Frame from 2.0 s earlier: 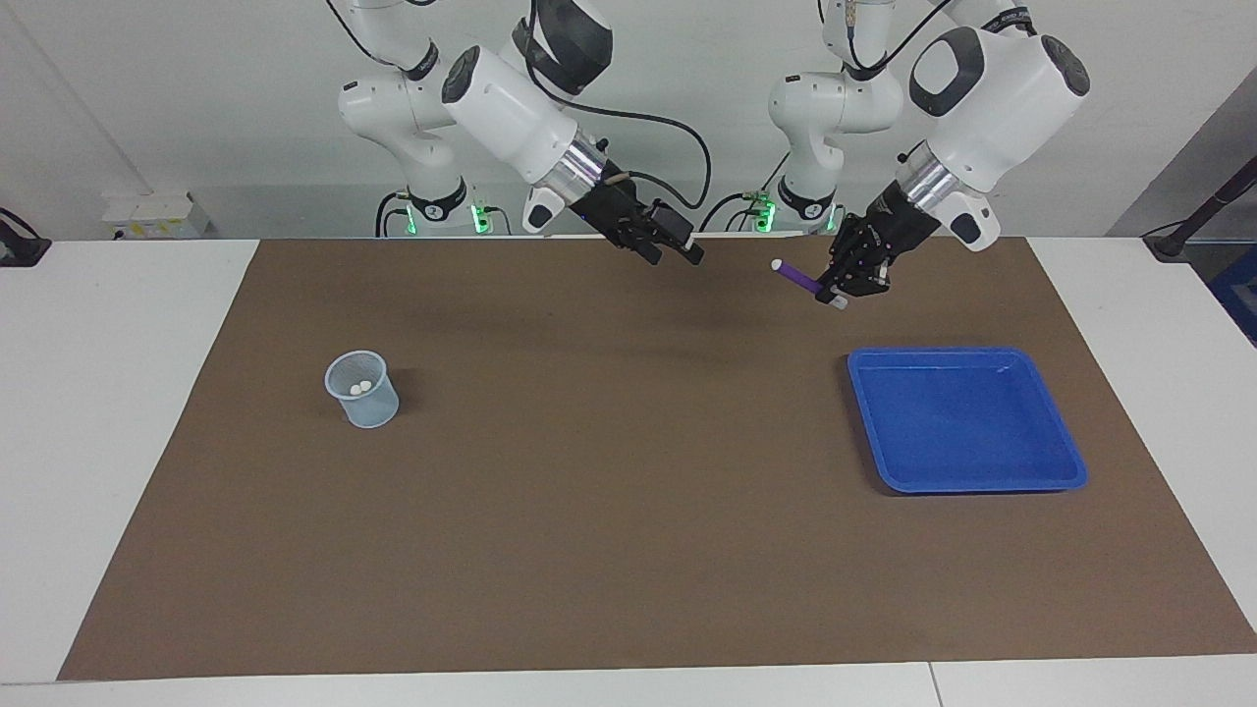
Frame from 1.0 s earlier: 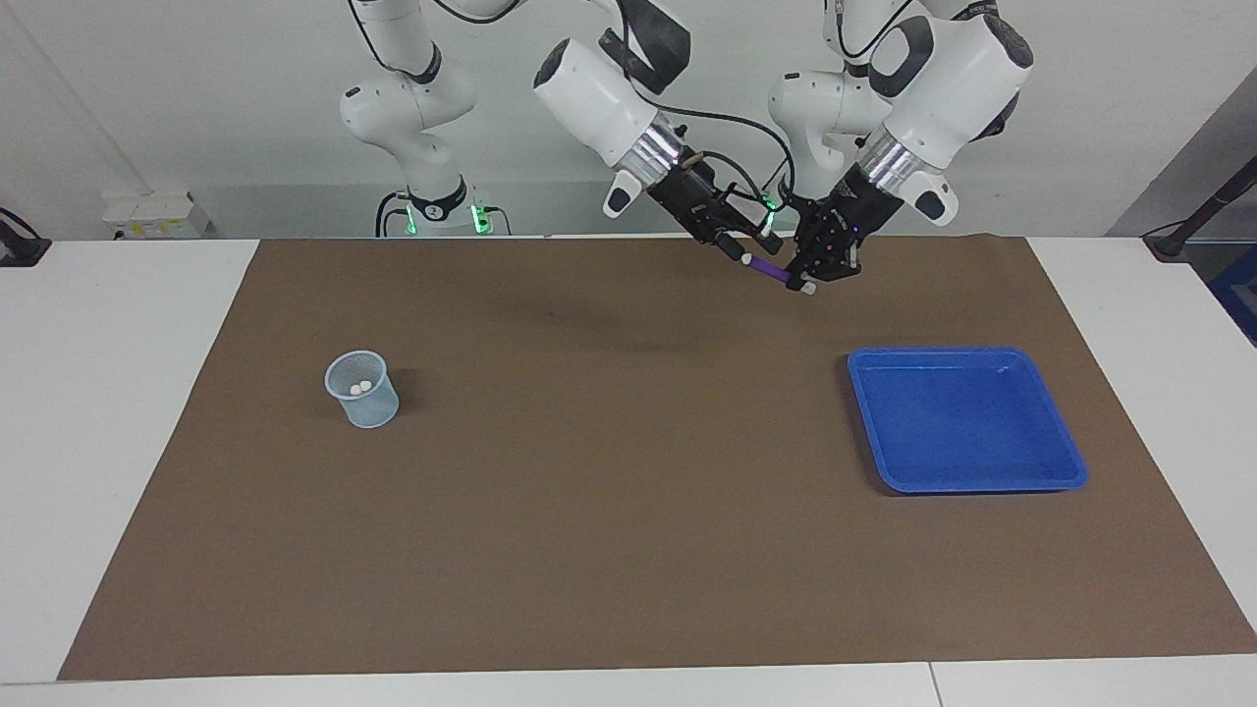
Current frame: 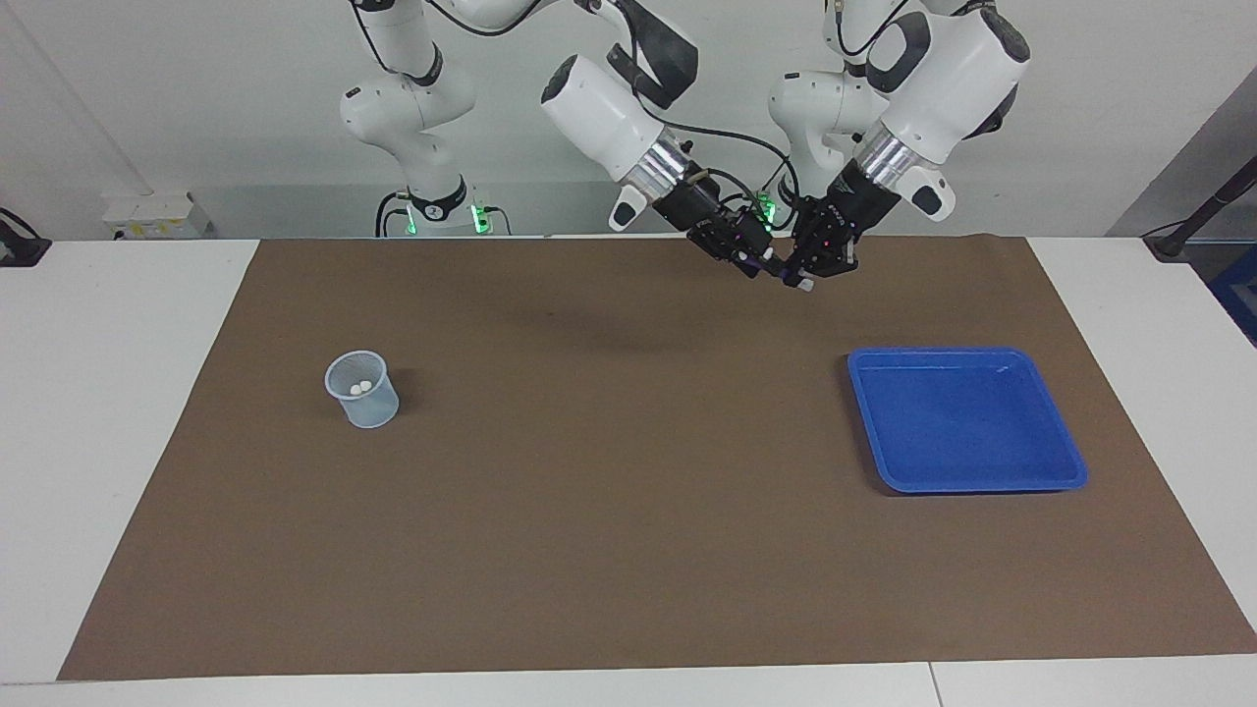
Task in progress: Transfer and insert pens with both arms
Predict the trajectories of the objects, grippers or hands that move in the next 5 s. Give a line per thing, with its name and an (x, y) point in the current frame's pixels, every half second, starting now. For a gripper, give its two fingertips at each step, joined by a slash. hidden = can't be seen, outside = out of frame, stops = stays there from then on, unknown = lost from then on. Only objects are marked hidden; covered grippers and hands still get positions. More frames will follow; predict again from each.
purple pen with white ends: (776, 271) (776, 269) (776, 269) (777, 267) (778, 267) (777, 268) (755, 275) (669, 299) (581, 316) (457, 327) (365, 348)
robot's left gripper: (790, 284)/(786, 276) (791, 283)/(787, 276) (791, 282)/(788, 274) (792, 281)/(788, 274) (793, 281)/(789, 273) (803, 288)/(787, 254) (805, 286)/(791, 246) (850, 273)/(872, 252) (915, 266)/(961, 257) (980, 259)/(1036, 250) (1015, 264)/(1074, 252)
robot's right gripper: (758, 273)/(781, 271) (763, 272)/(781, 270) (766, 271)/(782, 269) (770, 271)/(779, 270) (770, 271)/(778, 270) (771, 271)/(779, 270) (756, 281)/(766, 279) (676, 314)/(688, 308) (581, 330)/(592, 322) (435, 329)/(444, 321) (368, 356)/(378, 347)

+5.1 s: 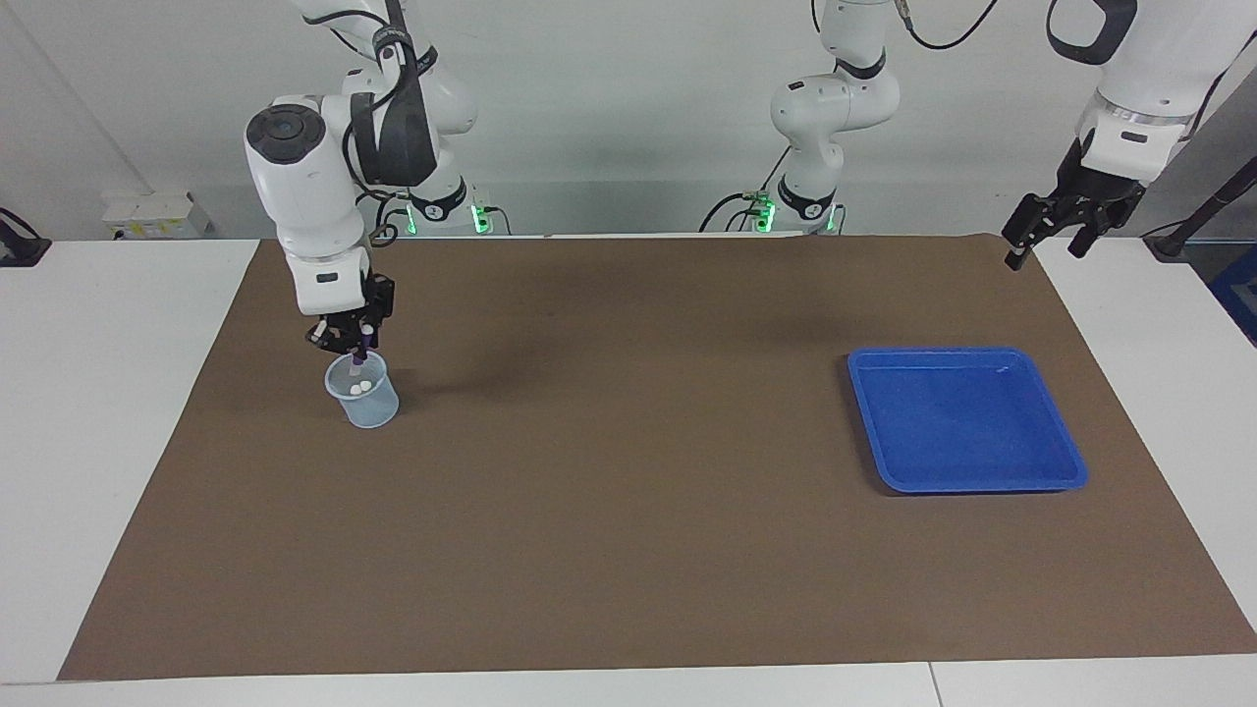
purple pen with white ends: (359, 352) (350, 354) (353, 372) (365, 399) stops
robot's left gripper: (1016, 264)/(1075, 252) (1019, 271)/(1077, 260) (1002, 286)/(1064, 276) (966, 291)/(1032, 285) stops
robot's right gripper: (363, 357)/(373, 348) (346, 363)/(356, 354) (350, 367)/(361, 358) (333, 373)/(374, 339) (368, 321)/(420, 289) (368, 313)/(426, 286) (373, 300)/(437, 282) stops

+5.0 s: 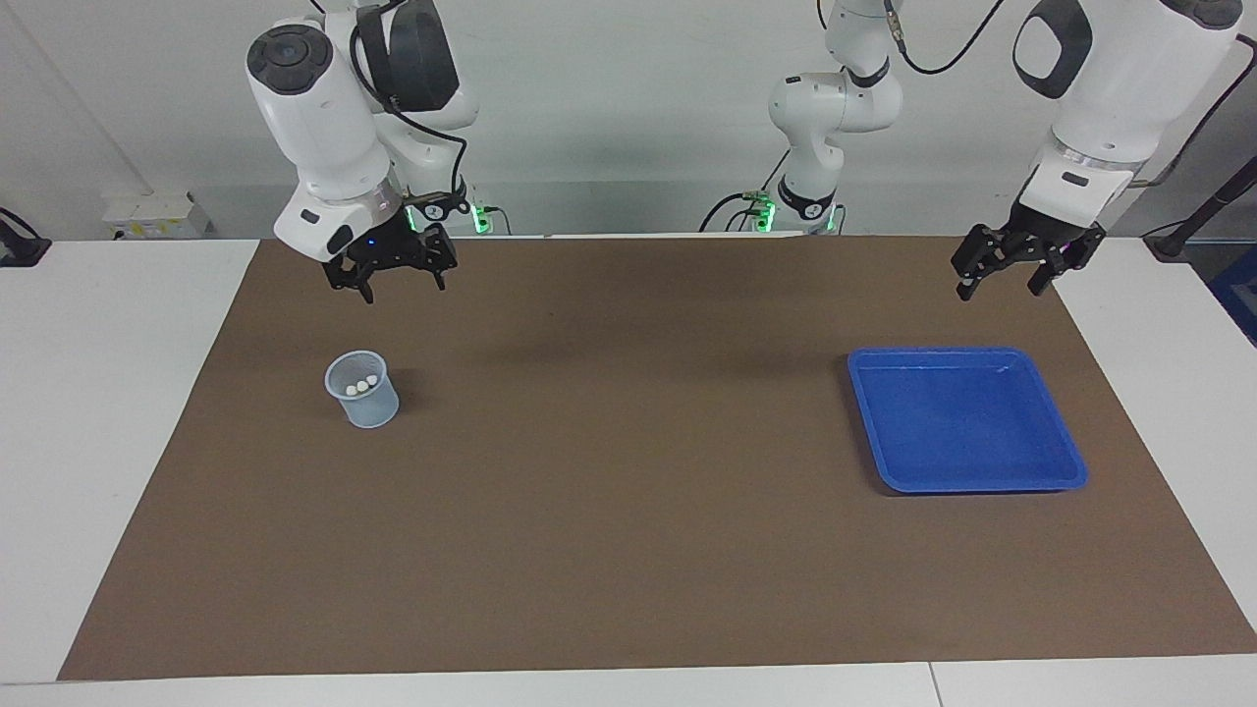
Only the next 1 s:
robot's right gripper: (372, 299)/(439, 287) (353, 300)/(420, 291) (300, 280)/(370, 275)

